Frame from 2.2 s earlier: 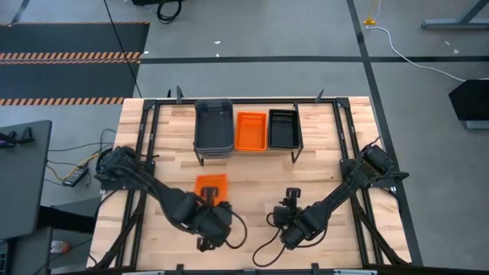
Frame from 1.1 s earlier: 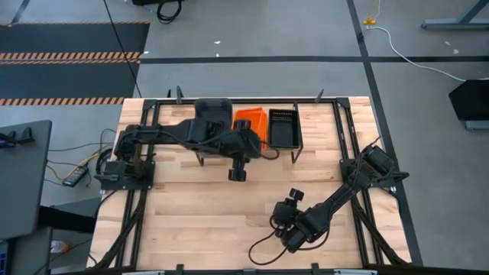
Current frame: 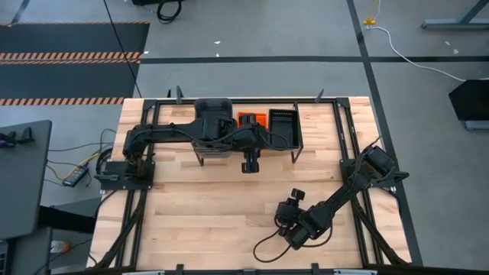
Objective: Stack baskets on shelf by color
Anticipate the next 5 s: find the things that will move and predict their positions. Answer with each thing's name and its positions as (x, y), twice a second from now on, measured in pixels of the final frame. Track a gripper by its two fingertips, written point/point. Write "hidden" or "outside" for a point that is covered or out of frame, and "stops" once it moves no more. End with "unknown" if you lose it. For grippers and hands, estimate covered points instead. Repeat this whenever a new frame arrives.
robot's left gripper: (262, 141)/(262, 148) (262, 143)/(263, 150) (257, 160)/(257, 167) (253, 144)/(254, 151) (263, 164)/(262, 172) (253, 164)/(252, 172) (230, 172)/(230, 180) (219, 168)/(220, 176) (201, 159)/(203, 166) (191, 164)/(191, 172) (187, 165)/(186, 172)
robot's right gripper: (277, 211)/(280, 203) (277, 211)/(280, 203) (277, 211)/(279, 204) (277, 212)/(279, 204) (276, 212)/(279, 204) (268, 220)/(269, 211) (281, 197)/(283, 189) (300, 187)/(302, 180) (302, 199)/(302, 191) (299, 179)/(299, 171) (299, 169)/(299, 165)

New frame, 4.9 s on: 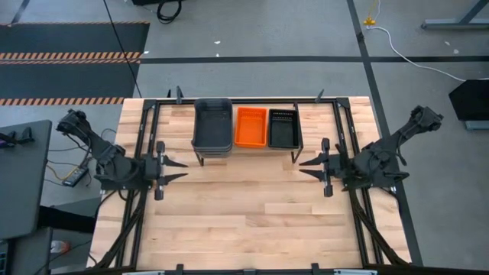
robot's left gripper: (189, 167)/(189, 175) (178, 156)/(179, 163) (178, 156)/(178, 163) (181, 158)/(181, 163) (185, 159)/(185, 159) (188, 159)/(188, 159) (190, 162)/(190, 162) (194, 159)/(194, 160) stops
robot's right gripper: (299, 170)/(299, 165) (303, 167)/(303, 164) (304, 166)/(304, 164) (306, 165)/(306, 163) (309, 160)/(309, 160) (307, 158)/(307, 158) (304, 156)/(304, 156) (303, 152)/(303, 152) stops

